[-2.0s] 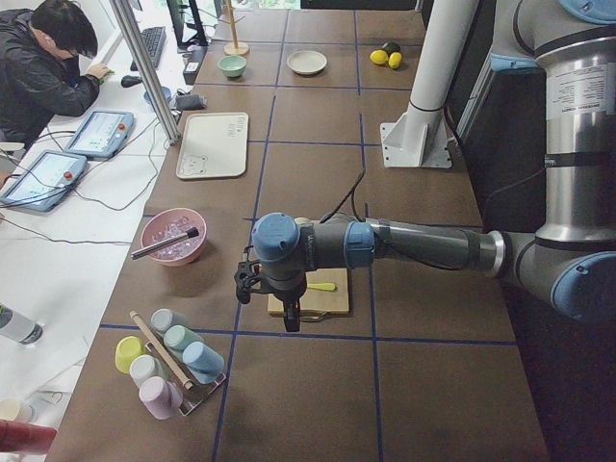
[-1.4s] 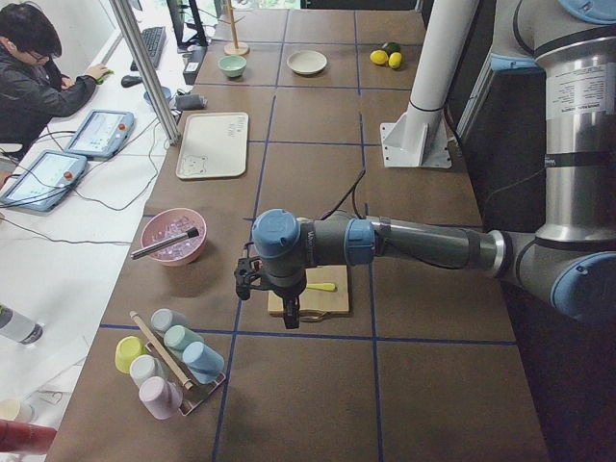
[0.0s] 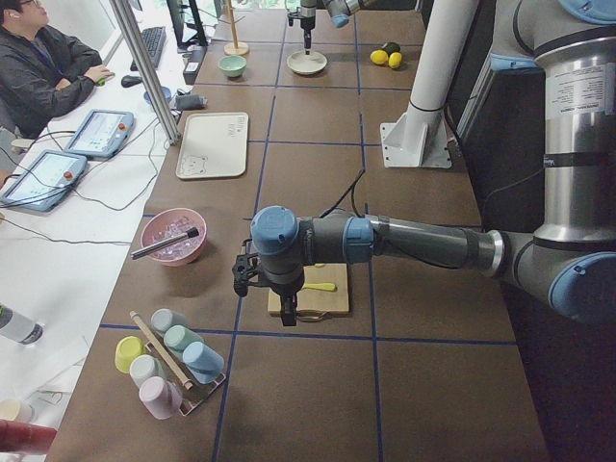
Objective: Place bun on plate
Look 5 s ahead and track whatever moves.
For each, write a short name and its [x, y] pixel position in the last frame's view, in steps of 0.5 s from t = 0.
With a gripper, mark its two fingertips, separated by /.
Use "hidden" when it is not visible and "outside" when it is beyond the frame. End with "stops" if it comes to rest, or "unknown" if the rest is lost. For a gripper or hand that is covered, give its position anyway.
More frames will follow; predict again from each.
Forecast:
round cream plate: [307, 63] [303, 67] [297, 74] [292, 81] [289, 104] [294, 128] [300, 139] stops
robot's left gripper: [292, 320]/[292, 285] [292, 320]/[293, 285] [292, 319]/[293, 284] [292, 319]/[293, 284] [293, 317]/[294, 283] [294, 316]/[295, 282] [294, 316]/[295, 282] [293, 316]/[295, 282] [294, 305]/[297, 272] [295, 301]/[299, 269] [285, 286]/[292, 255]
robot's right gripper: [308, 55]/[307, 48] [308, 55]/[308, 53] [307, 54]/[307, 53] [298, 62]/[298, 61] [292, 94]/[293, 94] [300, 118]/[300, 117] [307, 125]/[307, 124] [296, 117]/[299, 110] [282, 81]/[283, 69] [286, 31]/[282, 22] [310, 8]/outside

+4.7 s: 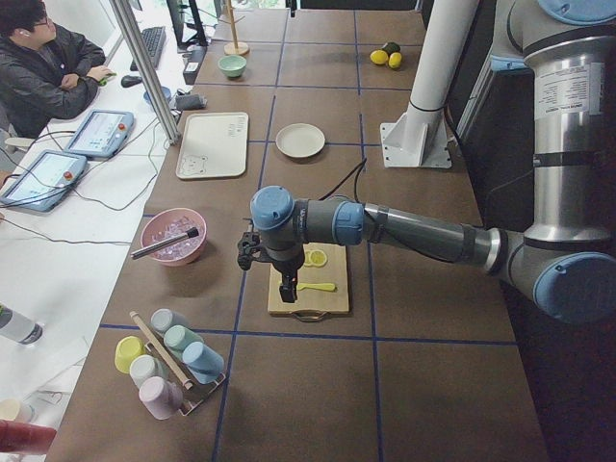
small white bun: hidden [302, 225] [302, 225] [302, 225] [302, 225] [302, 225] [302, 225] [299, 209] [298, 177] [306, 146] [308, 138]
robot's left gripper: [293, 298]/[298, 266] [274, 275]/[284, 245] [262, 247]/[278, 222] [290, 232]/[297, 207] [299, 233]/[302, 212] [299, 240]/[303, 220] [301, 235]/[303, 222] [301, 223]/[302, 217] [301, 177]/[301, 173] [307, 142]/[306, 138] [308, 144]/[308, 139]
robot's right gripper: [293, 18]/[288, 9] [314, 7]/outside stops

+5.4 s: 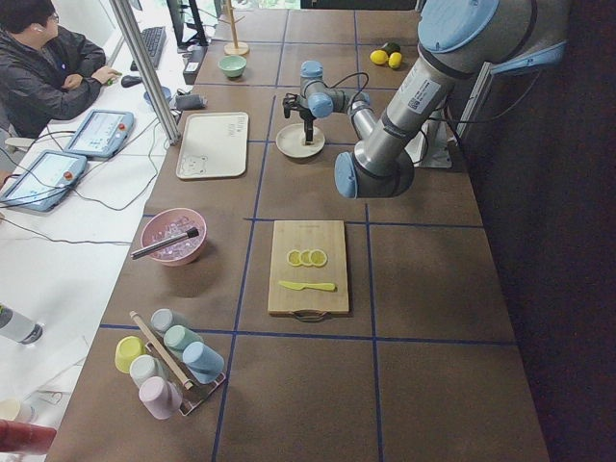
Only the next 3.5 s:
robot's left gripper: [308, 145]/[307, 131] [300, 151]/[301, 135] [287, 196]/[294, 175] [262, 285]/[274, 258] [283, 337]/[289, 302] [281, 341]/[287, 305] [286, 346]/[291, 310] [287, 346]/[292, 310]

